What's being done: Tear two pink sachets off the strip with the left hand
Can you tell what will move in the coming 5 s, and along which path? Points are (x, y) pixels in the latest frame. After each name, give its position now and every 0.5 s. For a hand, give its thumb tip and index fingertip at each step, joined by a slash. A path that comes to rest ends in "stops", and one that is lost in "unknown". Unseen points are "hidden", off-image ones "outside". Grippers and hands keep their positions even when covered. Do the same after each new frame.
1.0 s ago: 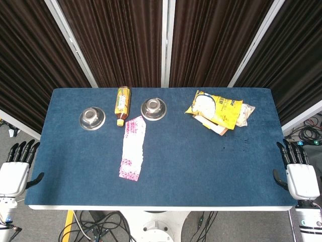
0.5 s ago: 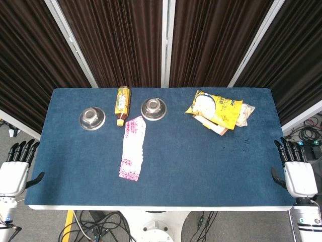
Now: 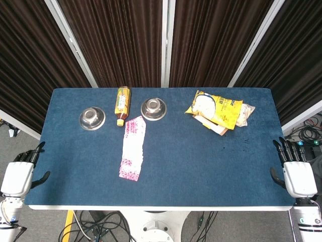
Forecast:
pink patterned sachet: (129, 173) (129, 173) (129, 173) (129, 173) (129, 173) (121, 169) (107, 163) (97, 159) (95, 157) stops
left robot hand: (49, 172)/(44, 142) (80, 183)/(88, 162) (104, 189)/(118, 172) (117, 188)/(131, 172) (121, 189)/(134, 174) (113, 187)/(126, 171) (100, 182)/(112, 165) (91, 176)/(101, 158) (92, 174)/(104, 156) (106, 187)/(119, 171) (109, 187)/(122, 171)
right robot hand: (271, 168)/(273, 140) (277, 167)/(280, 139) (277, 167)/(280, 139) (277, 166)/(281, 139) (279, 165)/(283, 138) (278, 164)/(282, 138) (277, 164)/(280, 137) (275, 164)/(278, 137) (276, 163)/(279, 136) (279, 164)/(282, 137) (279, 164)/(283, 137)

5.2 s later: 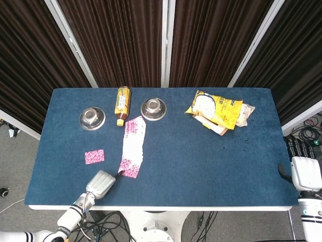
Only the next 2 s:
pink patterned sachet: (128, 170) (137, 181) (145, 187) (152, 188) (157, 186)
left robot hand: (111, 187)/(124, 171) (118, 195)/(132, 180) (126, 201)/(141, 187) (135, 202)/(149, 188) (140, 198)/(154, 185)
right robot hand: (279, 164)/(283, 137) (278, 164)/(283, 137) (281, 164)/(286, 137) (285, 165)/(291, 138) (288, 165)/(294, 138)

